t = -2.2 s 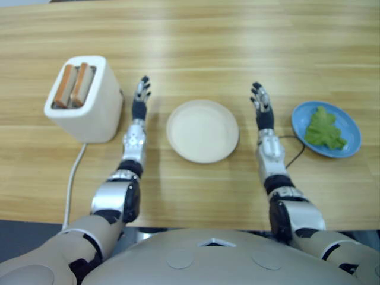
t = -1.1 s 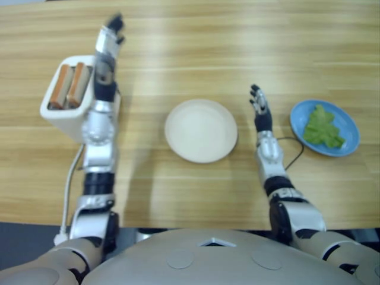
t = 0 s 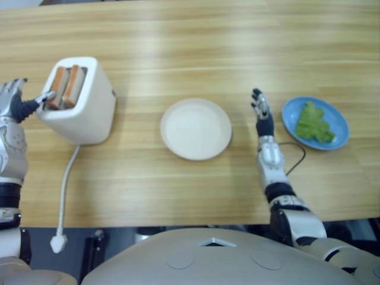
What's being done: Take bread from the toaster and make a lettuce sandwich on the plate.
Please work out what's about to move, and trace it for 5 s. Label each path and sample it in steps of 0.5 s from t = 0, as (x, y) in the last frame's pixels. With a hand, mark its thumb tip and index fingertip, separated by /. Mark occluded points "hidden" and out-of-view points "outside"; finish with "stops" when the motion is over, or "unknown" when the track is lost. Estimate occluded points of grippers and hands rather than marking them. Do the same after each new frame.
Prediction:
slice of white bread: (61, 92) (61, 92) (61, 92) (62, 93) (61, 93) (60, 93) (47, 81) (17, 51) (55, 37) (147, 76) (191, 116)
left robot hand: (55, 93)/(27, 80) (66, 92)/(36, 74) (66, 95)/(38, 77) (67, 99)/(41, 80) (65, 98)/(43, 83) (62, 97)/(45, 85) (47, 84)/(36, 72) (13, 52)/(10, 35) (33, 32)/(30, 18) (125, 67)/(122, 59) (179, 107)/(178, 99)

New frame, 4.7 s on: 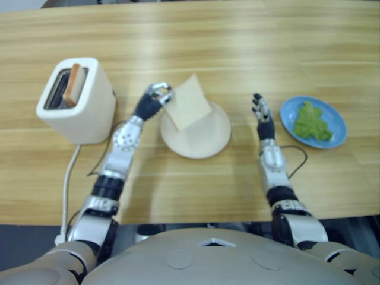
slice of white bread: (185, 103) (195, 125) (198, 130) (201, 131) (203, 132) (201, 132) stops
slice of white bread: (76, 89) (76, 89) (78, 88) (81, 87) (83, 86) (78, 89) stops
left robot hand: (172, 94)/(170, 87) (184, 116)/(183, 108) (176, 115)/(175, 105) (163, 110)/(163, 97) (149, 104)/(151, 88) (152, 104)/(154, 88) (154, 105)/(155, 89) stops
right robot hand: (261, 101)/(256, 94) (261, 101)/(256, 94) (276, 98)/(278, 82) (294, 93)/(306, 66) (312, 89)/(334, 50) (317, 116)/(336, 85) (317, 129)/(335, 102) (315, 132)/(330, 107) (313, 134)/(326, 110) (311, 137)/(322, 114) (320, 132)/(323, 117)

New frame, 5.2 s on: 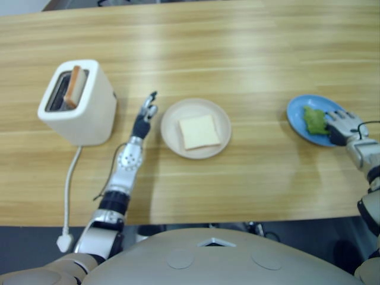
green lettuce leaf: (317, 121) (319, 105) (272, 85) (218, 109) (206, 118) (204, 122) (203, 125) (202, 129) stops
left robot hand: (156, 107)/(156, 91) (155, 107)/(155, 92) (154, 106)/(155, 91) (155, 104)/(155, 89) (155, 105)/(156, 90) (155, 106)/(156, 91) (155, 107)/(156, 92) (156, 108)/(156, 93) (139, 95)/(126, 66) (110, 83)/(78, 45) (95, 93)/(70, 75)
right robot hand: (326, 128)/(325, 118) (331, 110)/(329, 100) (285, 94)/(283, 82) (229, 113)/(226, 104) (216, 119)/(212, 112) (215, 124)/(211, 111) (215, 130)/(210, 109) (214, 137)/(210, 107) (239, 123)/(243, 87) (247, 123)/(254, 89) (246, 126)/(254, 92)

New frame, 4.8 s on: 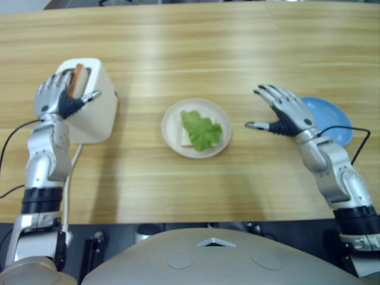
slice of white bread: (79, 88) (77, 90) (73, 87) (96, 57) (153, 77) (194, 106) (207, 116) (203, 125) (203, 127) (201, 128) (198, 129)
blue plate: (319, 122) (319, 121) (318, 121) (320, 122) (320, 122) (322, 123) (324, 124) (324, 124) (326, 126) (322, 125) (321, 125)
left robot hand: (100, 93)/(71, 72) (87, 93)/(68, 79) (76, 93)/(62, 80) (88, 59)/(74, 45) (144, 73)/(136, 60) (187, 97)/(185, 85) (202, 105)/(201, 94) (198, 114)/(195, 105) (200, 118)/(197, 109) (198, 119)/(195, 109) (203, 106)/(197, 92)
right robot hand: (245, 125)/(254, 91) (246, 127)/(255, 94) (247, 128)/(255, 95) (256, 122)/(268, 89) (266, 113)/(281, 81) (267, 109)/(282, 78) (258, 112)/(273, 81) (239, 132)/(241, 98) (209, 171)/(199, 134) (204, 167)/(195, 135) (200, 166)/(191, 137)

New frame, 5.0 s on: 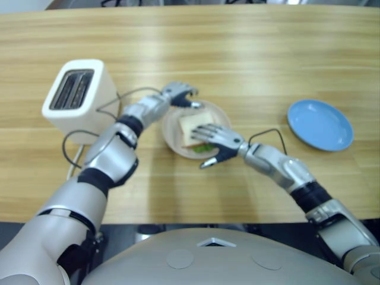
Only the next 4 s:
slice of white bread: (199, 132) (197, 133) (201, 132) (199, 132) (198, 131) (195, 123) (192, 107) (192, 99) (192, 99)
slice of white bread: (198, 129) (196, 131) (200, 129) (199, 129) (197, 128) (194, 120) (191, 104) (192, 96) (192, 96)
green lettuce leaf: (201, 132) (199, 133) (204, 134) (202, 133) (200, 132) (197, 124) (194, 107) (195, 100) (195, 100)
beige plate: (197, 129) (194, 129) (198, 129) (196, 129) (195, 129) (191, 121) (188, 104) (190, 96) (190, 96)
left robot hand: (203, 106)/(197, 92) (218, 91)/(222, 52) (152, 66)/(159, 49) (154, 126)/(162, 118) (157, 154)/(164, 147) (165, 158)/(170, 150) (171, 138)/(173, 129) (162, 107)/(166, 99) (154, 78)/(163, 72)
right robot hand: (200, 166)/(191, 137) (199, 169)/(189, 138) (230, 160)/(211, 90) (248, 152)/(238, 131) (231, 166)/(223, 157) (214, 163)/(209, 156) (214, 137)/(212, 129) (229, 112)/(225, 104) (248, 84)/(240, 77)

